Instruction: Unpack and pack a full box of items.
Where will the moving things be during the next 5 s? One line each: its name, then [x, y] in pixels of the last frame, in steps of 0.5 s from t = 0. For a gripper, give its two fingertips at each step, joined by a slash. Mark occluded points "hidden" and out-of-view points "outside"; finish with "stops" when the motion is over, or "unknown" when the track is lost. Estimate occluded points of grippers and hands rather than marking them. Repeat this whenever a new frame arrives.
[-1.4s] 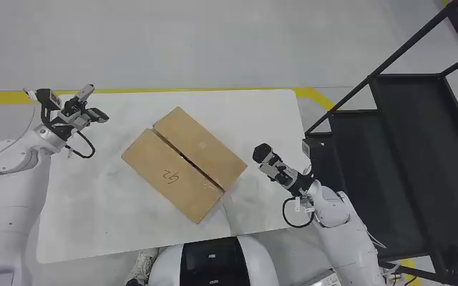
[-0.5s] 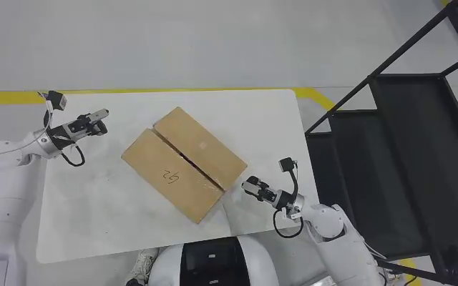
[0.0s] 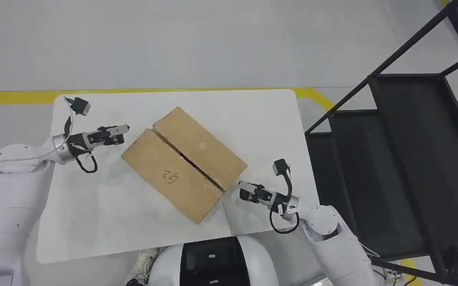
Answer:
cardboard box: [185, 164] [183, 159] [182, 154] [182, 154] [188, 159] stops
robot's left gripper: [126, 133]/[127, 128] [124, 146]/[126, 145] [125, 155]/[127, 154] [133, 172]/[138, 178] [144, 184]/[146, 191] [124, 159]/[107, 152] [125, 158]/[109, 149] [129, 157]/[113, 145] [142, 168]/[127, 156] [149, 166]/[137, 151] [151, 142]/[128, 119]
robot's right gripper: [239, 183]/[241, 189] [239, 156]/[239, 166] [230, 130]/[236, 139] [247, 121]/[255, 130] [248, 155]/[249, 157] [241, 164]/[243, 165] [242, 163]/[235, 164] [226, 213]/[222, 205] [215, 224]/[221, 217] [215, 224]/[221, 217] [219, 220]/[224, 215]

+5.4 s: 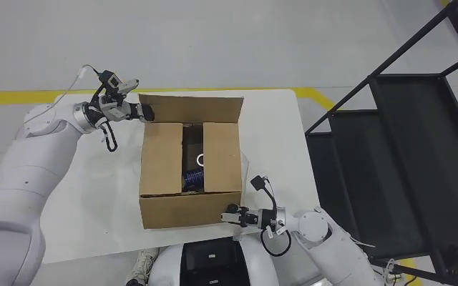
robot's left gripper: [156, 112]/[135, 81] [154, 96]/[156, 68] [149, 108]/[164, 88] [127, 101]/[124, 77] [117, 125]/[101, 102] [121, 146]/[98, 128] [126, 148]/[108, 134] [123, 143]/[107, 132] [101, 114]/[45, 96] [112, 129]/[79, 106] [122, 144]/[119, 125]
robot's right gripper: [222, 217]/[227, 212] [224, 212]/[230, 209] [221, 210]/[229, 208] [216, 225]/[221, 216] [193, 200]/[204, 193] [180, 184]/[196, 183] [173, 179]/[191, 181] [151, 179]/[175, 180] [109, 199]/[136, 185] [100, 206]/[131, 190] [156, 196]/[173, 181]

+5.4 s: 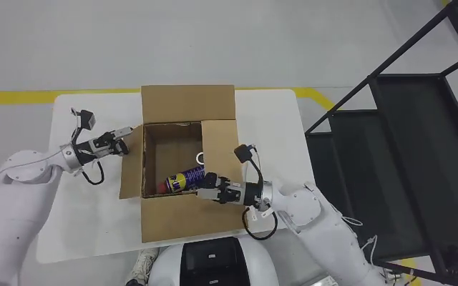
robot's left gripper: [130, 145]/[131, 129] [154, 131]/[148, 123] [196, 141]/[207, 135] [211, 130]/[220, 119] [229, 137]/[230, 123] [196, 129]/[207, 126] [211, 145]/[225, 145] [234, 153]/[239, 148] [230, 154]/[232, 149] [194, 142]/[189, 140] [163, 132]/[145, 131]
robot's right gripper: [197, 194]/[204, 181] [224, 189]/[225, 180] [239, 188]/[236, 182] [235, 197]/[231, 189] [220, 215]/[218, 207] [224, 211]/[223, 204] [227, 210]/[226, 203] [225, 206]/[224, 199] [248, 194]/[243, 185] [260, 166]/[265, 172] [253, 159]/[262, 164]

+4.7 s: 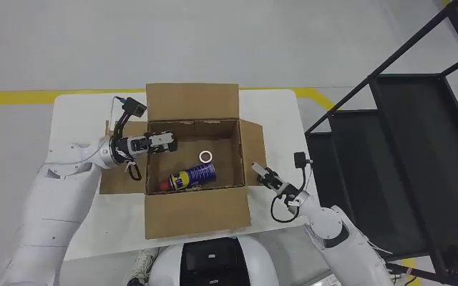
robot's left gripper: [180, 140]/[171, 138] [143, 125]/[119, 123] [120, 132]/[82, 127] stops
robot's right gripper: [252, 164]/[260, 173] [242, 158]/[257, 157] [196, 165]/[232, 153] [190, 166]/[226, 153] [190, 166]/[226, 153] [190, 166]/[226, 153] [190, 166]/[226, 153] [190, 166]/[226, 153] [190, 166]/[226, 153] [184, 173]/[216, 150] [190, 182]/[206, 146]

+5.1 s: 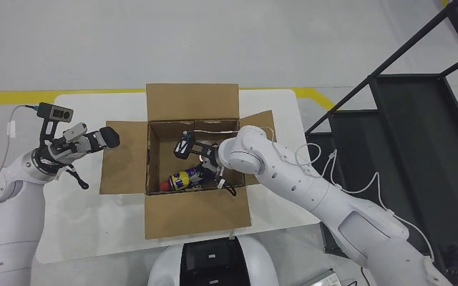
blue spray can with red cap: [189, 177] [189, 177] [189, 177] [189, 178] [189, 178] [188, 174] [186, 168] [186, 163] [189, 162] [191, 160] [199, 147]
robot's left gripper: [120, 133]/[81, 127] [120, 133]/[81, 127] [120, 133]/[81, 127] [120, 133]/[81, 127] [120, 133]/[81, 127] [120, 133]/[81, 127] [120, 133]/[81, 127] [119, 133]/[80, 127] [71, 113]/[15, 104] stops
robot's right gripper: [191, 182]/[206, 145] [191, 182]/[206, 145] [198, 187]/[196, 148] [197, 188]/[192, 151] [195, 192]/[189, 156] [193, 188]/[189, 164] [191, 180]/[187, 159] [190, 174]/[189, 152] [199, 176]/[201, 152] [198, 175]/[201, 151] [202, 165]/[206, 137]

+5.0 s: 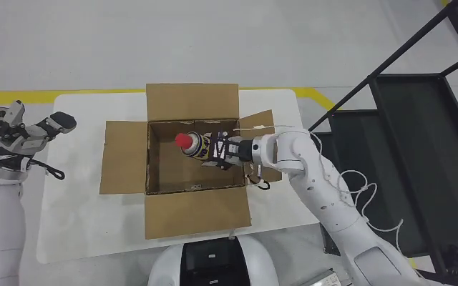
blue spray can with red cap: [199, 147] [217, 142] [225, 140] [259, 133] [296, 132] [308, 134] [302, 137] [297, 136] [296, 139] [296, 144] [294, 146]
robot's right gripper: [202, 165]/[206, 137] [218, 161]/[225, 131] [218, 161]/[225, 131] [230, 156]/[237, 124] [289, 144]/[306, 121] [289, 144]/[306, 122] [290, 141]/[306, 129] [283, 138]/[300, 129] [283, 141]/[300, 134] [281, 145]/[298, 139] [282, 149]/[312, 137]

